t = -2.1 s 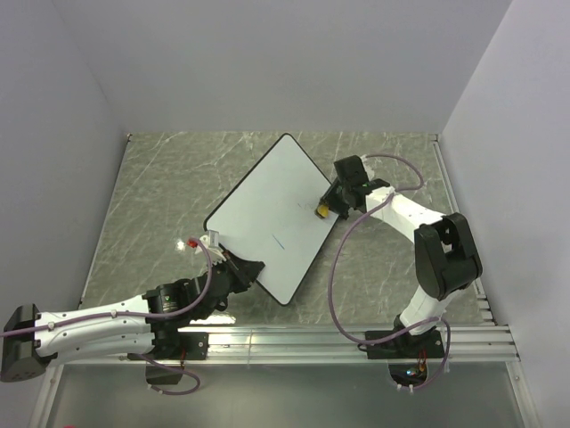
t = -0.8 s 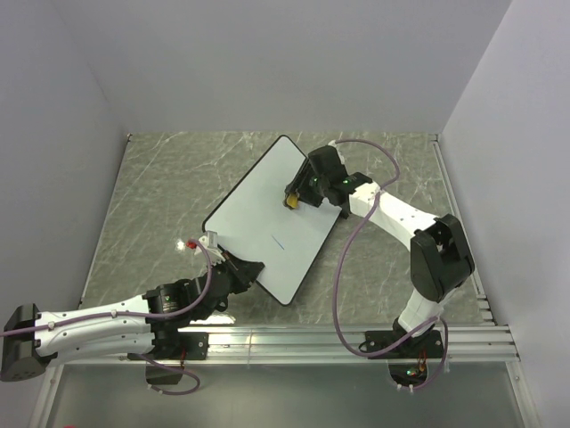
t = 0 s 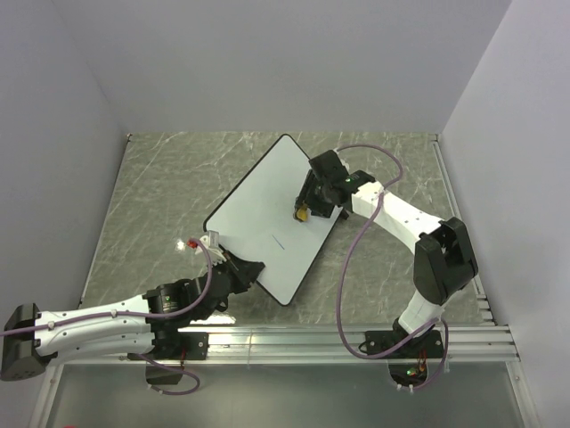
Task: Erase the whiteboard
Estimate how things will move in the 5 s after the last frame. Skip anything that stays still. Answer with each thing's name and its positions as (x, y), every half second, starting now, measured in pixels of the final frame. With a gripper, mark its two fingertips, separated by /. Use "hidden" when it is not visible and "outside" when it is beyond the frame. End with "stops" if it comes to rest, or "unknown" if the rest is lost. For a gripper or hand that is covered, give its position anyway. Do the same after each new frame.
black-framed whiteboard: (277, 218) (277, 218) (279, 217) (279, 217) (278, 219) (278, 220) (280, 218) (282, 215) (281, 213) (285, 207) (283, 208)
yellow bone-shaped eraser: (301, 212) (304, 214) (323, 215) (308, 203) (279, 210) (281, 242) (293, 260) (274, 239) (276, 244) (290, 254) (295, 216)
robot's right gripper: (296, 206)/(311, 213) (304, 210)/(304, 210) (322, 210)/(323, 210) (311, 201)/(314, 202) (276, 195)/(279, 197) (273, 234)/(276, 235) (304, 272)/(308, 273) (269, 234)/(273, 235) (274, 242)/(279, 243) (287, 258)/(291, 259) (281, 201)/(285, 203)

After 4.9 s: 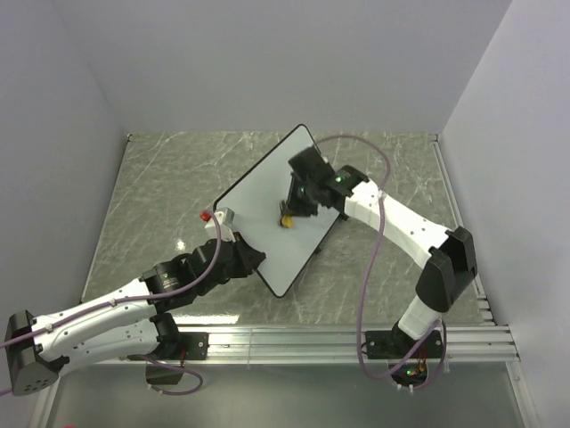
black-framed whiteboard: (283, 208) (284, 208) (291, 201) (294, 194) (296, 188) (292, 187) (290, 189) (284, 197) (279, 206) stops
yellow bone-shaped eraser: (286, 218) (334, 210) (362, 241) (368, 248) stops
robot's left gripper: (259, 256)/(263, 256) (260, 255)/(263, 255) (263, 247)/(267, 247) (268, 241)/(272, 241) (267, 232)/(271, 233) (266, 232)/(270, 232) (275, 238)/(279, 237) (266, 253)/(273, 250) (255, 269)/(268, 264) (229, 259)/(264, 254) (210, 190)/(244, 180)
robot's right gripper: (284, 213)/(288, 214) (327, 201)/(330, 202) (352, 227)/(378, 241) (352, 230)/(379, 243) (351, 231)/(378, 244) (349, 233)/(376, 245) (350, 234)/(377, 246) (350, 236)/(377, 248) (349, 238)/(376, 251) (349, 230)/(375, 243) (327, 168)/(351, 181)

